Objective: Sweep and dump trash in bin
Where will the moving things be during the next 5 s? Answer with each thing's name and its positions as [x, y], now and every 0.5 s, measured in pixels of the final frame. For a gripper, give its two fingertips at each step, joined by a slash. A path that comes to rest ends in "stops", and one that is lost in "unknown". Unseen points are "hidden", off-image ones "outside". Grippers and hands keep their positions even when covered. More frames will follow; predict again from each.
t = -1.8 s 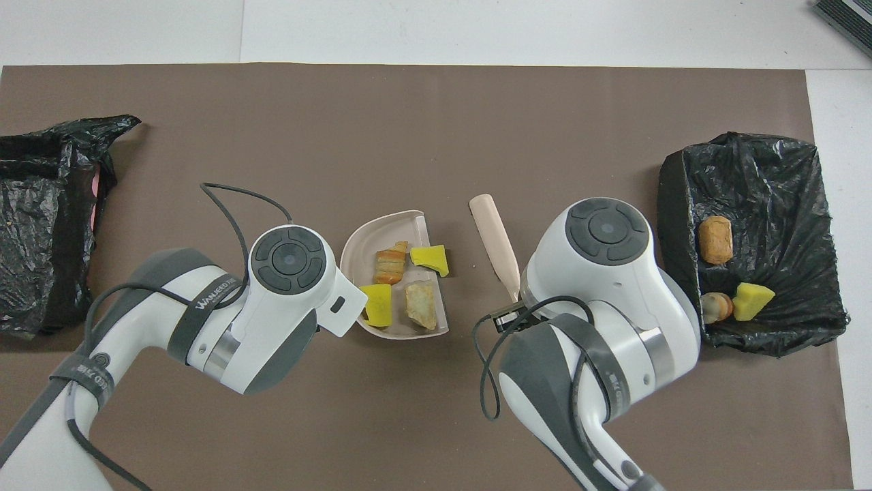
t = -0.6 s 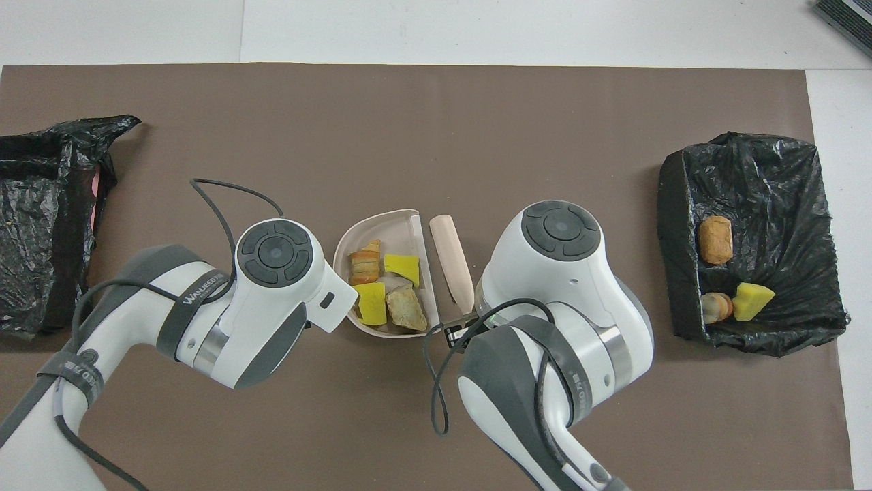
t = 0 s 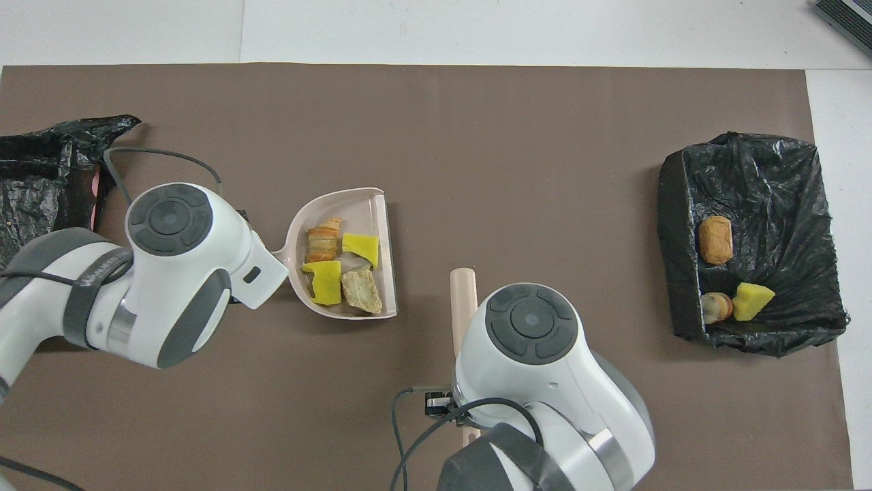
beige dustpan: [319, 255] [197, 234] [122, 228] [44, 221] [9, 228] hidden hidden hidden [13, 177] [47, 159] [193, 119]
beige hand brush: [467, 359] [447, 405] [455, 409] stops
yellow sponge wedge: [361, 248] [248, 226] [173, 221] [78, 217] hidden hidden [9, 212] [23, 213] hidden [17, 222] [23, 213]
yellow sponge chunk: [324, 281] [209, 262] [133, 260] [38, 258] hidden hidden hidden hidden hidden hidden hidden
orange striped bread piece: [323, 240] [209, 216] [133, 211] [39, 204] hidden hidden [8, 276] stops
pale bread chunk: [361, 289] [250, 272] [175, 268] [79, 265] hidden hidden hidden [3, 207] hidden hidden hidden
robot's left gripper: [244, 269]/[243, 251] [109, 255]/[106, 235] outside outside outside outside outside outside outside [9, 187]/[1, 169] [146, 181]/[130, 170]
robot's right gripper: [479, 418]/[462, 418] [460, 455]/[444, 456] [472, 457]/[457, 457] [463, 463]/[449, 463] [464, 460]/[450, 461] [470, 450]/[422, 452] [510, 353]/[456, 351] [576, 286]/[512, 281] [673, 267]/[598, 259] [837, 257]/[754, 247] outside/[842, 262]

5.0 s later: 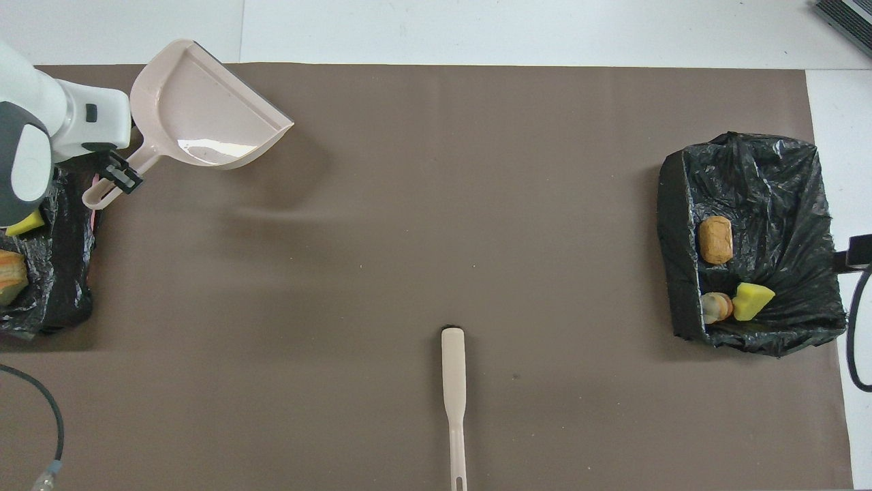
beige dustpan: [191, 119] [269, 127] [344, 147] [386, 164] [406, 169] [426, 185] [439, 191] [450, 194] stops
robot's left gripper: [143, 181]/[127, 169] [242, 185]/[223, 179] [347, 211]/[328, 209] [389, 223]/[371, 222] [417, 223]/[399, 223] [442, 242]/[425, 242] [462, 244]/[445, 245] [467, 245]/[443, 246] [446, 231]/[400, 234] [309, 226]/[246, 231] [146, 259]/[65, 257]
robot's right gripper: outside/[842, 262] outside/[831, 270] outside/[820, 272] stops

